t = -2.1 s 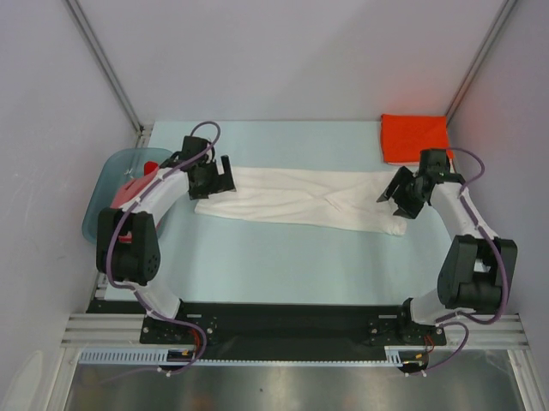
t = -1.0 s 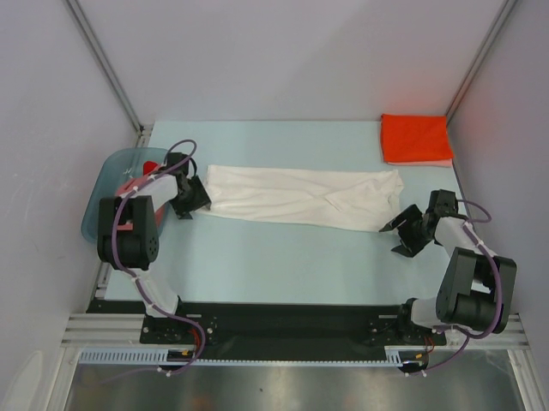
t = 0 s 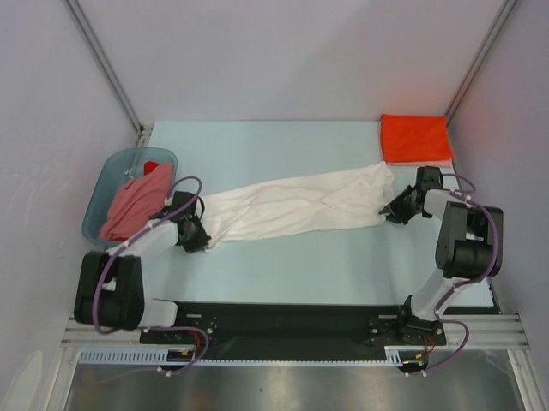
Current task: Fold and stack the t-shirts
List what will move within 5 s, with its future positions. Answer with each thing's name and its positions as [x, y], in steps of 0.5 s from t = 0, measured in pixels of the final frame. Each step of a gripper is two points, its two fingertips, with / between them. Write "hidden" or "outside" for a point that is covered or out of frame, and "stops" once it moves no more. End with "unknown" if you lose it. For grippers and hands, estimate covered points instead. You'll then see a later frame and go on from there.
white t-shirt: [300, 204] [290, 212] [293, 212] [293, 212] [293, 212] [293, 212] [293, 212] [293, 212] [293, 215] [295, 222] [296, 211]
robot's left gripper: [206, 247]/[206, 247] [228, 285]/[228, 285] [284, 294]/[284, 294] [274, 262]/[294, 260] [231, 261]/[248, 257] [229, 270]/[245, 266] [228, 277]/[244, 273] [233, 282]/[243, 278] [243, 293]/[243, 293] [261, 313]/[261, 313] [272, 245]/[272, 245]
robot's right gripper: [381, 213]/[384, 217] [356, 177]/[359, 179] [331, 140]/[335, 143] [353, 157]/[368, 166] [316, 277]/[332, 281] [307, 298]/[319, 307] [299, 297]/[306, 304] [298, 297]/[300, 299] [315, 306]/[315, 306] [329, 313]/[329, 313] [332, 248]/[332, 248]

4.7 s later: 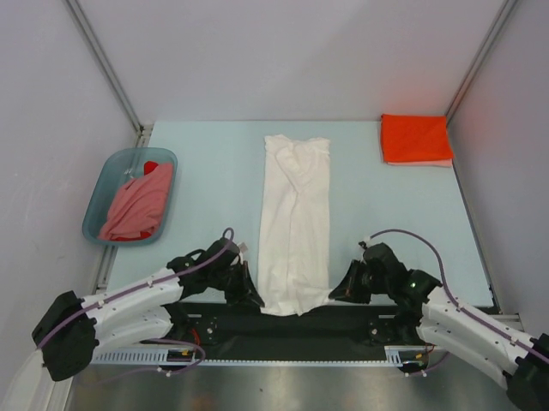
white t-shirt: [296, 225] [297, 201] [297, 192] stops
robot's left gripper: [263, 303]/[263, 303] [276, 219]/[276, 219] [274, 201]/[274, 201] [270, 197]/[270, 197] [269, 190]/[269, 190] [255, 182]/[261, 179] [305, 205]/[305, 205] [289, 185]/[289, 185] [283, 183]/[286, 182] [284, 233]/[284, 233] [278, 236]/[281, 234]
robot's right gripper: [331, 297]/[331, 297] [330, 221]/[330, 221] [326, 195]/[326, 195] [326, 195]/[326, 195] [327, 186]/[330, 189] [341, 176]/[347, 180] [308, 199]/[308, 199] [310, 187]/[310, 187] [322, 181]/[323, 181] [307, 235]/[307, 235] [327, 227]/[327, 227]

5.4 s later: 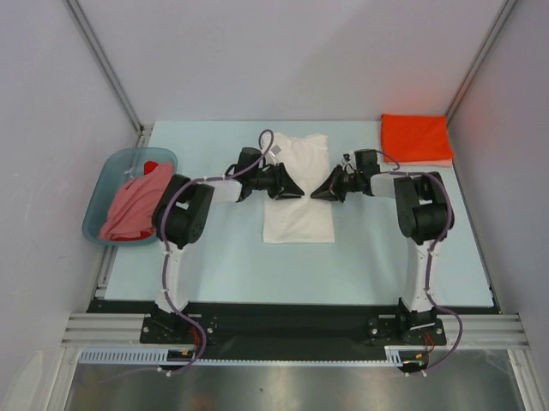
white t-shirt: [298, 188] [298, 188] [298, 187] [298, 187] [298, 187] [298, 187] [297, 199] [295, 225] [292, 225] [289, 208] [289, 199]
robot's left gripper: [302, 196]/[304, 194] [284, 188]/[294, 184] [247, 218]/[265, 216] [253, 246]/[266, 234] [263, 243]/[270, 229] [266, 239]/[268, 235] [266, 241]/[266, 241] [266, 292]/[266, 292] [260, 264]/[260, 264] [258, 202]/[258, 202] [254, 177]/[254, 177]
robot's right gripper: [311, 196]/[311, 196] [328, 176]/[332, 181] [333, 221]/[344, 228] [331, 236]/[339, 244] [328, 232]/[334, 240] [330, 234]/[332, 238] [333, 241]/[333, 241] [340, 279]/[340, 279] [334, 259]/[334, 259] [321, 191]/[321, 191] [314, 166]/[314, 166]

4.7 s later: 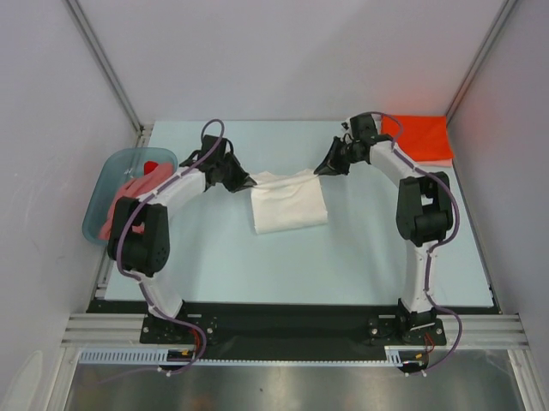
robot's left gripper: [254, 184]/[254, 184] [256, 170]/[256, 170] [254, 167]/[256, 165] [260, 159]/[263, 157] [276, 187]/[277, 186] [276, 181]/[278, 180] [278, 211]/[280, 209] [275, 219]/[278, 218] [267, 202]/[270, 200] [255, 222]/[261, 219] [248, 214]/[257, 211]
robot's right gripper: [317, 173]/[317, 173] [315, 162]/[315, 162] [314, 159]/[317, 161] [316, 163]/[321, 169] [293, 176]/[293, 176] [314, 159]/[314, 159] [296, 183]/[296, 183] [319, 215]/[319, 215] [301, 209]/[301, 209] [321, 216]/[329, 221] [320, 176]/[336, 183]

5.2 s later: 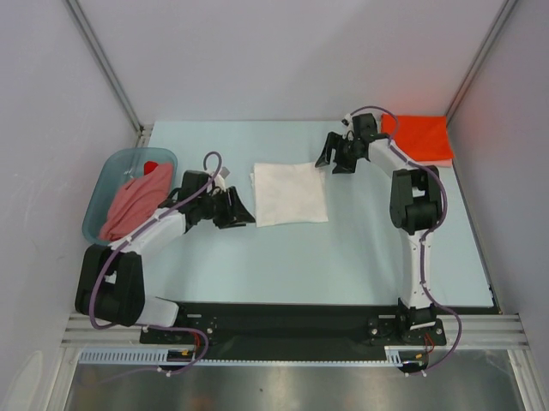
white t-shirt: [290, 193] [290, 193] [288, 193] [340, 170] [368, 153] [387, 138] [393, 124] [402, 121] [406, 119] [410, 123] [411, 123]
robot's left gripper: [246, 223]/[254, 220] [242, 223]/[251, 219] [239, 230]/[248, 225] [239, 231]/[247, 227] [240, 238]/[248, 234] [244, 239]/[251, 235] [245, 238]/[252, 234] [246, 238]/[253, 235] [247, 235]/[254, 231] [250, 234]/[258, 230] [252, 235]/[260, 231]
robot's right gripper: [316, 166]/[332, 172] [307, 176]/[320, 179] [310, 177]/[310, 177] [354, 145]/[354, 145] [379, 127]/[379, 127] [397, 114]/[397, 114] [403, 100]/[403, 100] [414, 96]/[414, 96] [419, 94]/[419, 94] [426, 101]/[426, 101] [425, 101]/[425, 101]

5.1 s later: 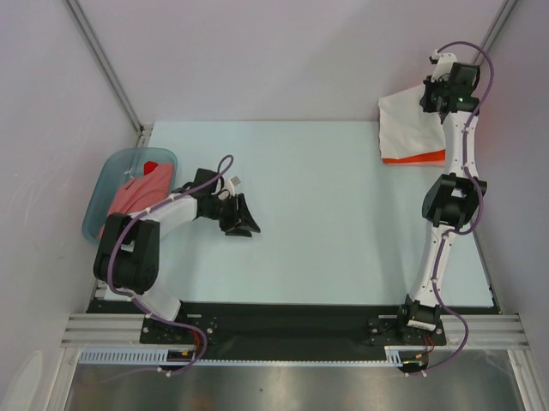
white t-shirt: [411, 123] [408, 121] [408, 120] [405, 126] [408, 129] [413, 131] [414, 134] stops
robot's left gripper: [252, 235]/[260, 231] [251, 235]/[259, 231] [251, 237]/[259, 233] [252, 237]/[259, 233] [252, 235]/[260, 231] [253, 236]/[260, 232] [253, 237]/[260, 233] [251, 242]/[258, 238] [248, 247]/[255, 242] [244, 257]/[251, 253] [243, 274]/[247, 268]
robot's right gripper: [423, 102]/[423, 102] [411, 85]/[411, 85] [414, 95]/[414, 95] [415, 101]/[415, 101] [419, 105]/[419, 105] [432, 106]/[432, 106] [433, 111]/[433, 111] [431, 122]/[444, 123] [408, 80]/[438, 81] [357, 189]/[373, 205] [347, 237]/[348, 252]

